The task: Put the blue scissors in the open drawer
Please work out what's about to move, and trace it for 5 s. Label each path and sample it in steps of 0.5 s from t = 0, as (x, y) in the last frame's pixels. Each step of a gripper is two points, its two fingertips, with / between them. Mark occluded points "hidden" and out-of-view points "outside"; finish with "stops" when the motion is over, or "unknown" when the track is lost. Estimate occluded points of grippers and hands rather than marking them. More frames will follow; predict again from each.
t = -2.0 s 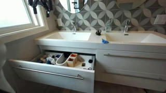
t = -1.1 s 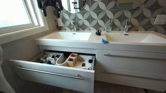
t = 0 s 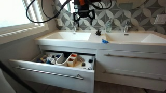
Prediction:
blue scissors: (105, 41) (105, 41) (105, 41) (105, 41) (105, 41) (105, 41) (105, 41) (105, 41) (105, 41) (104, 41) (100, 40)
gripper: (91, 25)/(80, 27) (93, 25)/(82, 27) (102, 28)/(91, 30) (105, 32)/(95, 34) (106, 36)/(96, 37) (105, 39)/(96, 39) (103, 41)/(97, 41) (104, 41)/(98, 41) (103, 42)/(98, 42) (102, 42)/(100, 42) (100, 42)/(100, 42)

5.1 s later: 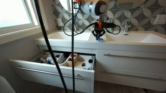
blue scissors: (99, 39) (90, 38) (80, 38) (74, 41) (73, 54) (73, 63) (76, 64) (81, 66) (82, 67) stops
gripper: (98, 40)/(97, 40) (83, 37)/(82, 37) (73, 38)/(72, 38) (70, 40)/(70, 40) (68, 57)/(67, 56) (75, 65)/(75, 65) (76, 65)/(76, 65) (82, 67)/(82, 67) (84, 69)/(84, 69) (84, 69)/(83, 70) (82, 65)/(78, 68)

